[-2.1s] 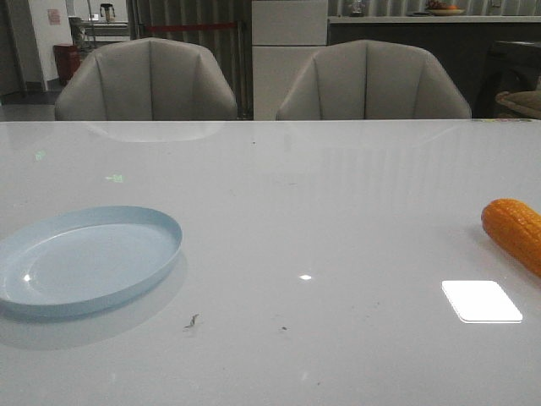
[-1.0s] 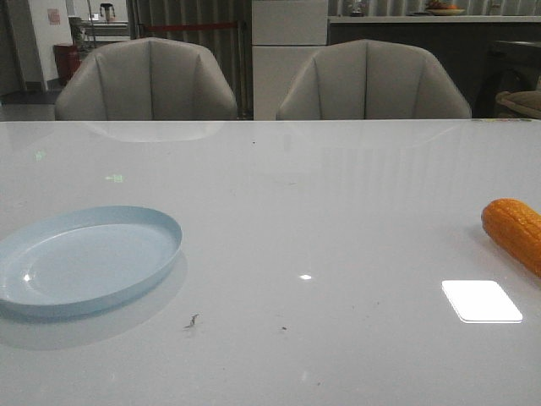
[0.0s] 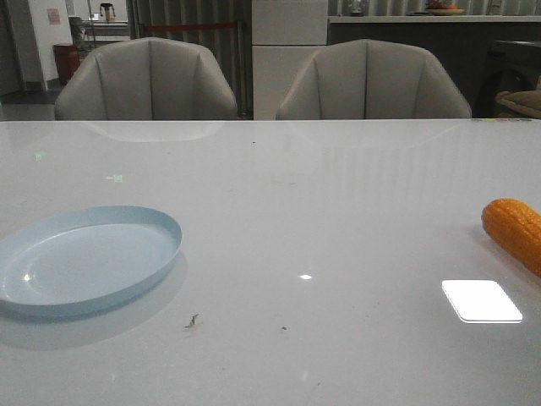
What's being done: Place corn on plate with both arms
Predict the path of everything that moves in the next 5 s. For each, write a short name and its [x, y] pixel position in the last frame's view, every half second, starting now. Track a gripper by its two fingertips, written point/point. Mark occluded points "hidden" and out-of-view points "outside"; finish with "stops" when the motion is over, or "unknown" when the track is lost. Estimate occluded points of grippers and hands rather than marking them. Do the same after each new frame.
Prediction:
light blue plate: [84, 261] [84, 261] [84, 261] [84, 261] [84, 260] [135, 204] [212, 190] [273, 239] [277, 249] stops
robot's left gripper: outside outside outside outside/[16, 227] [3, 259]/[27, 260] [53, 218]/[64, 215] [166, 147]/[176, 144] [203, 231]/[213, 229] [206, 194]/[236, 194] outside outside

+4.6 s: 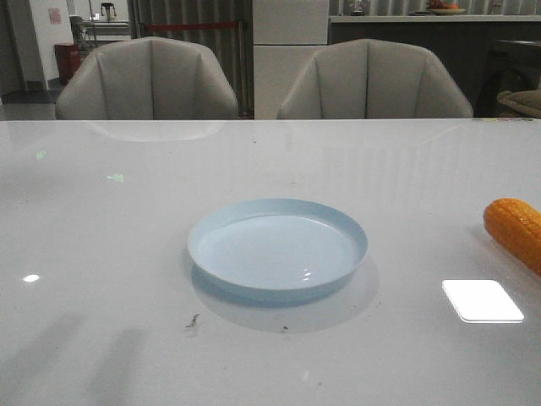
orange corn cob: [528, 240] [528, 240] [528, 240] [492, 233] [408, 217] [323, 200] [289, 207] [289, 229] stops
robot's right gripper: outside outside [529, 230]/outside [523, 264]/outside [466, 186]/[502, 176] [297, 166]/[328, 150] [277, 253]/[307, 231] [266, 167]/[304, 150] outside outside outside

